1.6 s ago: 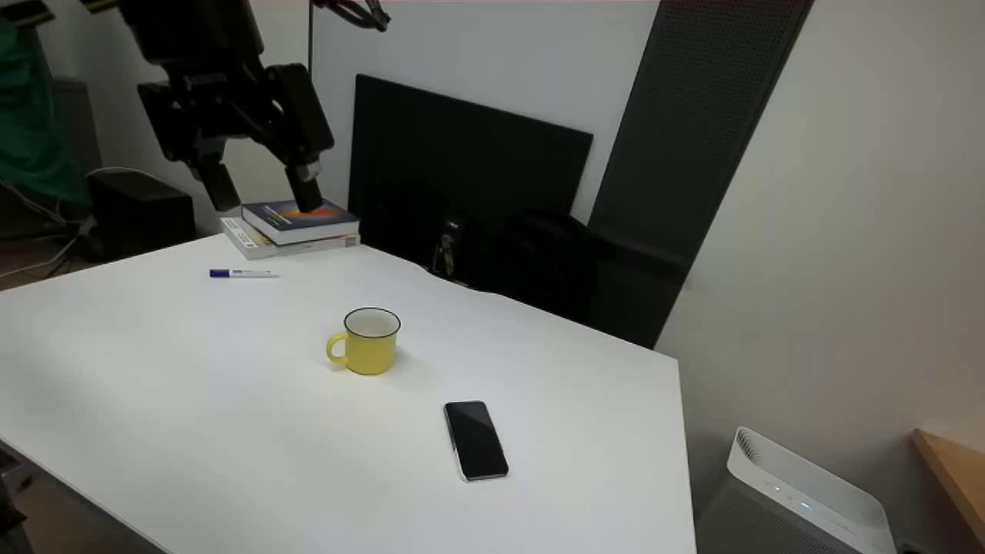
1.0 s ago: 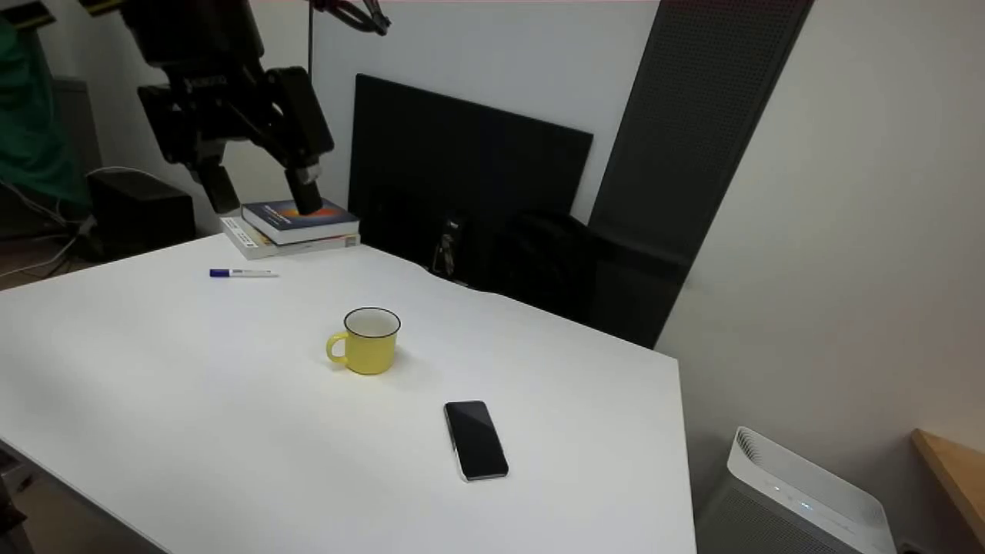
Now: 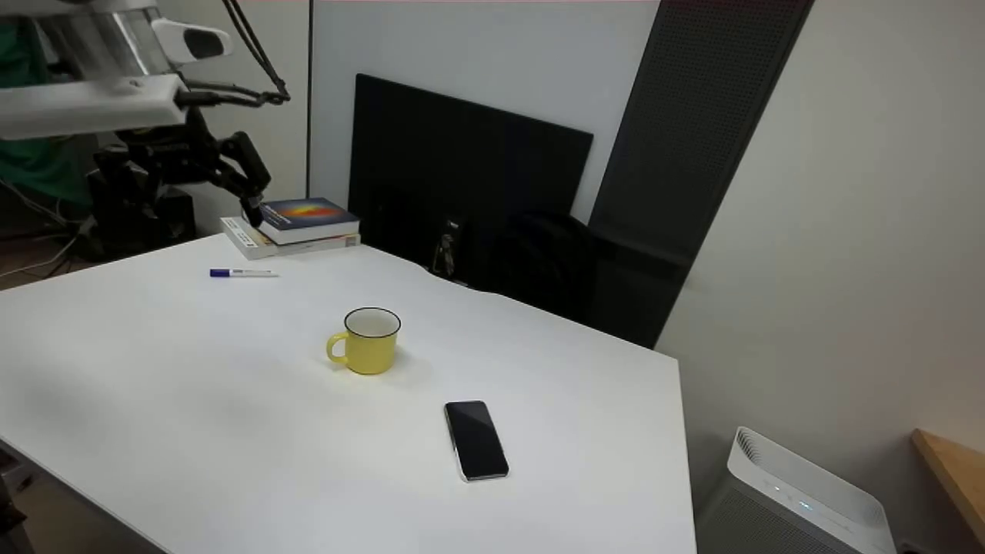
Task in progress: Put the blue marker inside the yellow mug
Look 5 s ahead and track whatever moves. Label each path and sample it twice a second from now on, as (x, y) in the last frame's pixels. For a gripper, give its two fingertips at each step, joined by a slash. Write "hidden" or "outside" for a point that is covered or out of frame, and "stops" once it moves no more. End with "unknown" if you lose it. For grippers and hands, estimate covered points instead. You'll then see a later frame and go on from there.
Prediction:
gripper: (254, 221)/(180, 229) (284, 249)/(220, 247) (275, 263)/(220, 256) (264, 267)/(224, 254) (263, 269)/(223, 256) (268, 269)/(230, 255) (288, 265)/(258, 248) (299, 265)/(274, 247) (281, 264)/(261, 246) (285, 266)/(279, 246) (279, 277)/(276, 259)

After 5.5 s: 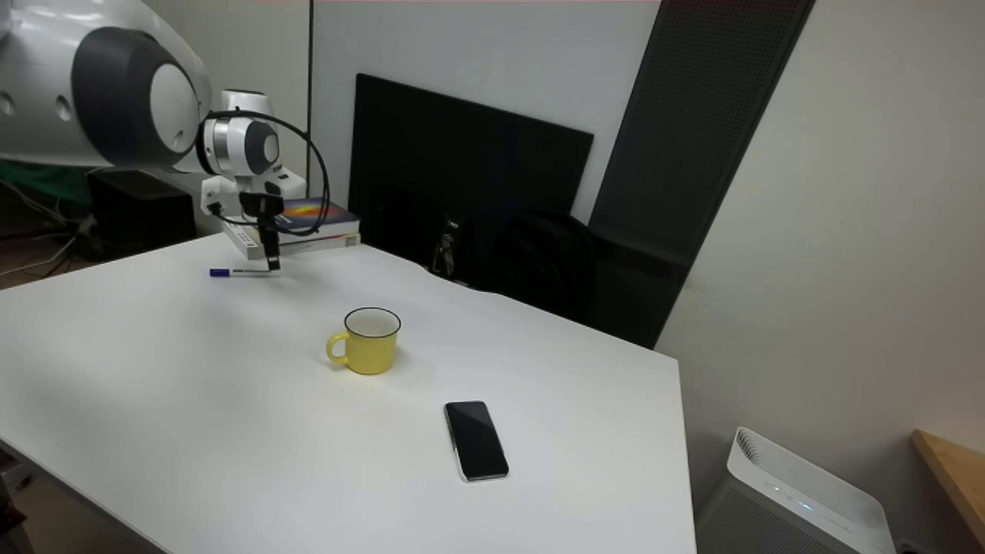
white marker with blue cap: (243, 274) (243, 274) (243, 274) (243, 274) (243, 274) (243, 274) (243, 275) (251, 280) (270, 276) (289, 255) (323, 232)
gripper: (274, 269)/(271, 251) (269, 275)/(266, 256) (265, 284)/(263, 265) (265, 286)/(263, 267) (265, 289)/(262, 270) (265, 289)/(262, 270) (266, 284)/(265, 272) (276, 282)/(275, 279) (296, 281)/(296, 277) (316, 255)/(315, 252) (352, 227)/(350, 225)

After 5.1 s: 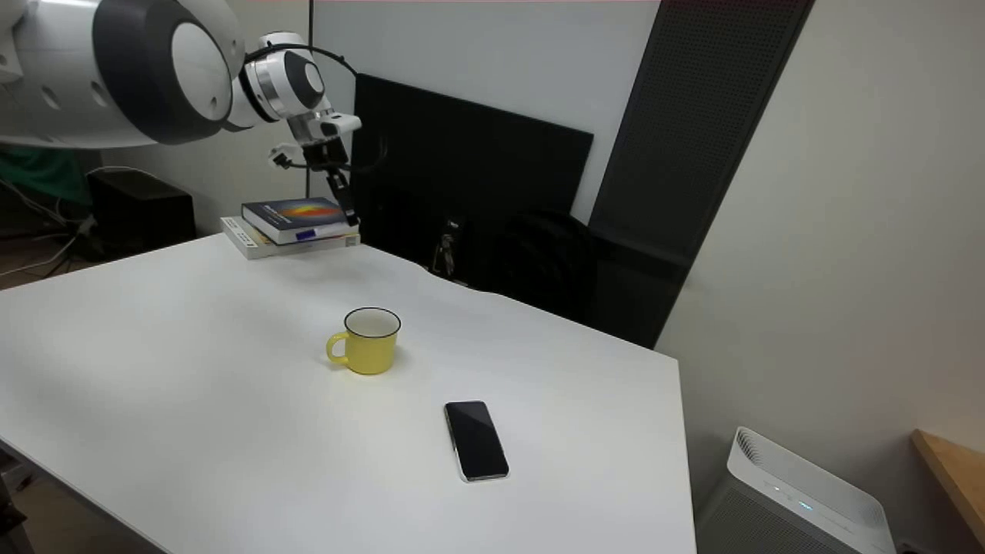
white marker with blue cap: (328, 229) (347, 214) (357, 214) (361, 225) (365, 237) (371, 253) (386, 271) (396, 269) (409, 262) (421, 270) (411, 280)
gripper: (355, 225)/(354, 223) (376, 210)/(375, 209) (386, 209)/(385, 209) (389, 222)/(388, 221) (396, 231)/(395, 231) (402, 244)/(401, 244) (423, 259)/(423, 259) (423, 250)/(422, 249) (439, 246)/(438, 244) (449, 254)/(447, 252) (436, 263)/(435, 262)

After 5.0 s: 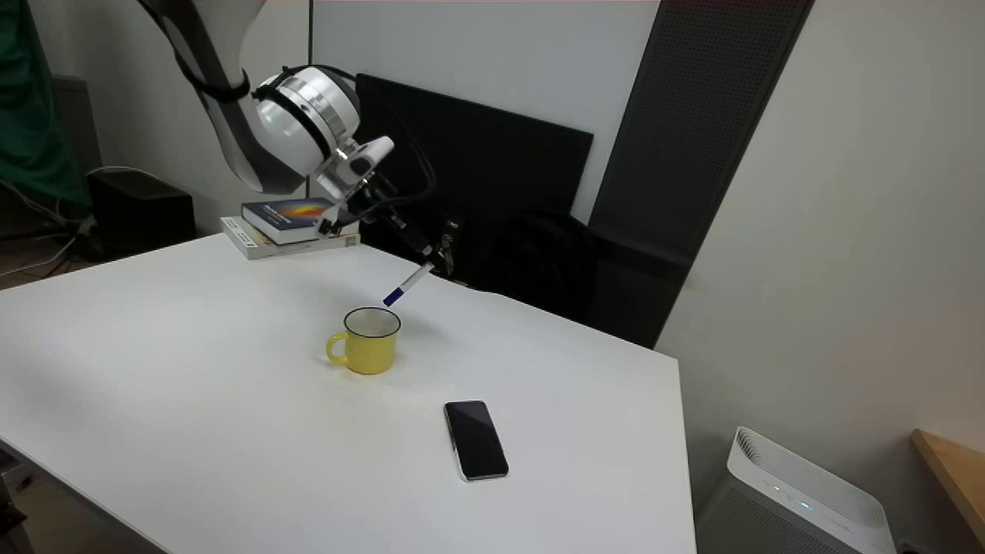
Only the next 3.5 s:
white marker with blue cap: (411, 280) (401, 293) (391, 306) (389, 315) (382, 326) stops
gripper: (436, 263)/(435, 262) (421, 272)/(419, 270) (414, 287)/(412, 286) (413, 299)/(411, 297) (411, 299)/(407, 296) (392, 283)/(385, 277) (353, 273)/(340, 264) (310, 274)/(289, 262)

